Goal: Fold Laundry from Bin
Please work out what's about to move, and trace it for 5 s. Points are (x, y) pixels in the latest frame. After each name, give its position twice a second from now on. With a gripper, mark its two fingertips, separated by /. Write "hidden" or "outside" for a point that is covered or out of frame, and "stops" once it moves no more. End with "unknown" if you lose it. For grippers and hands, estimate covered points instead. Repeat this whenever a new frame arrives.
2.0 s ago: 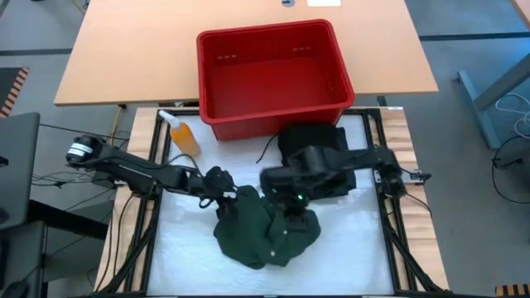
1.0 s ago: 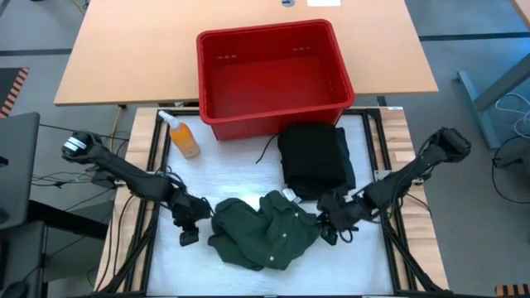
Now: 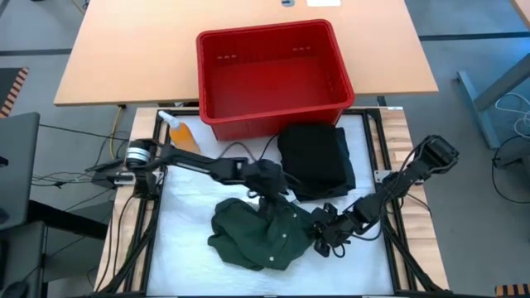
dark green button shirt: (263, 232) (260, 233) (257, 235) (254, 236) (254, 236) (261, 220) (266, 190) (259, 189) (250, 208) (245, 216) (242, 218)
robot's left gripper: (288, 194)/(286, 204) (281, 203)/(280, 211) (270, 210)/(270, 210) (267, 204)/(267, 204) (267, 205)/(267, 205) (275, 194)/(275, 194) (252, 110)/(252, 110) (206, 189)/(206, 189) (206, 236)/(206, 236) (184, 243)/(184, 245) (182, 246)/(182, 255)
robot's right gripper: (307, 238)/(309, 231) (308, 235)/(310, 228) (309, 226)/(312, 220) (302, 221)/(303, 214) (298, 227)/(298, 220) (300, 204)/(300, 204) (320, 131)/(320, 130) (255, 206)/(255, 205) (261, 227)/(260, 224) (282, 224)/(280, 218) (281, 225)/(278, 219)

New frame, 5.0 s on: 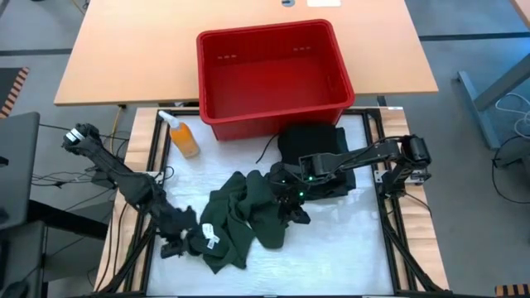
dark green button shirt: (242, 218) (241, 219) (241, 219) (240, 219) (240, 218) (239, 218) (238, 213) (236, 208) (236, 199) (247, 178) (255, 158)
robot's left gripper: (182, 246)/(182, 255) (243, 232)/(238, 240) (254, 257)/(250, 265) (245, 261)/(243, 270) (242, 258)/(239, 266) (230, 253)/(230, 254) (224, 225)/(224, 225) (183, 196)/(183, 196) (178, 194)/(178, 194) (188, 191)/(188, 191) (161, 113)/(161, 113)
robot's right gripper: (281, 225)/(278, 219) (289, 234)/(287, 227) (322, 260)/(320, 252) (337, 266)/(334, 258) (332, 264)/(330, 256) (319, 257)/(318, 250) (308, 247)/(308, 239) (290, 231)/(289, 222) (272, 218)/(274, 213) (281, 207)/(281, 207) (329, 134)/(329, 133)

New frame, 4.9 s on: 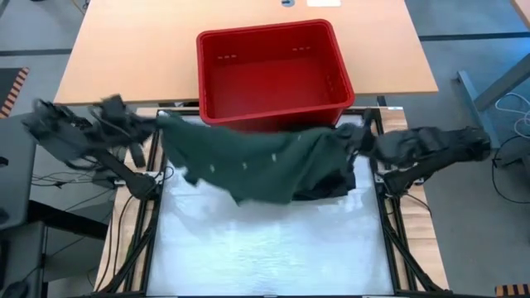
dark green button shirt: (255, 161) (256, 181) (259, 225) (261, 226) (261, 227) (263, 225) (272, 216) (270, 216) (271, 245) (271, 251) (273, 254)
robot's left gripper: (168, 122)/(168, 122) (181, 173)/(181, 173) (184, 238)/(184, 238) (181, 237)/(181, 237) (183, 236)/(183, 236) (187, 237)/(187, 237) (195, 204)/(195, 204) (191, 203)/(191, 203) (191, 234)/(191, 234) (192, 240)/(192, 240) (191, 241)/(191, 241)
robot's right gripper: (325, 137)/(325, 136) (324, 227)/(324, 227) (333, 276)/(333, 267) (318, 220)/(324, 213) (308, 214)/(312, 207) (299, 218)/(299, 218) (325, 207)/(325, 207) (341, 225)/(341, 224) (347, 270)/(348, 269) (345, 291)/(346, 284) (350, 290)/(350, 289)

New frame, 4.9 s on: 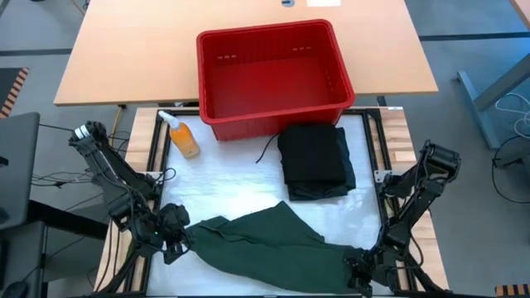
dark green button shirt: (272, 253) (277, 256) (275, 230) (272, 213) (263, 223) (258, 232) stops
robot's left gripper: (191, 241)/(191, 241) (194, 235)/(194, 235) (189, 207)/(189, 207) (178, 194)/(178, 194) (187, 208)/(187, 208) (191, 223)/(191, 223) stops
robot's right gripper: (350, 289)/(350, 289) (360, 293)/(360, 293) (365, 256)/(365, 256) (360, 217)/(360, 216) (346, 239)/(346, 230) (324, 253)/(325, 242) (317, 243)/(320, 234) (310, 244)/(311, 240) (319, 228)/(319, 228) (313, 220)/(315, 213) (296, 225)/(298, 213)

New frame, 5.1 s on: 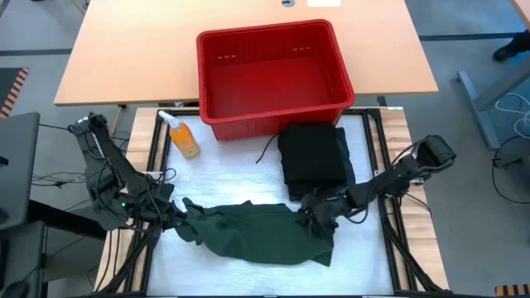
dark green button shirt: (258, 232) (258, 232) (258, 232) (260, 234) (265, 243) (264, 245) (265, 245) (265, 245) (265, 245) (266, 245) (268, 249)
robot's left gripper: (193, 222)/(193, 222) (193, 222)/(193, 222) (194, 223)/(194, 223) (194, 223)/(194, 223) (193, 230)/(193, 230) (190, 232)/(190, 232) (193, 232)/(193, 232) (196, 234)/(196, 234) (196, 234)/(196, 234) (197, 233)/(197, 233) (182, 256)/(182, 256)
robot's right gripper: (295, 223)/(297, 212) (295, 219)/(297, 209) (298, 223)/(298, 219) (292, 231)/(292, 231) (325, 294)/(324, 293) outside (341, 275)/(331, 267) (335, 271)/(324, 265) (326, 273)/(318, 269) (324, 272)/(324, 272) (337, 270)/(336, 269)

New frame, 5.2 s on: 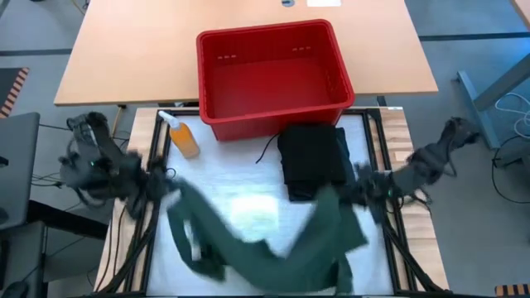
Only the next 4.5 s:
dark green button shirt: (269, 251) (272, 243) (277, 184) (267, 163) (267, 187) (270, 219) (266, 215) (253, 164) (261, 223) (268, 232)
robot's left gripper: (184, 190)/(184, 190) (189, 203)/(189, 203) (165, 155)/(165, 155) (150, 136)/(150, 136) (187, 261)/(187, 261) (188, 271)/(188, 271) (174, 164)/(174, 164) (166, 174)/(166, 174) (186, 239)/(186, 239) (183, 246)/(183, 246)
robot's right gripper: (334, 206)/(334, 206) (348, 226)/(348, 226) (394, 148)/(394, 148) (382, 154)/(382, 154) (344, 268)/(343, 268) (351, 291)/(351, 291) (354, 191)/(354, 191) (344, 198)/(344, 198) (344, 256)/(344, 256) (358, 289)/(358, 289)

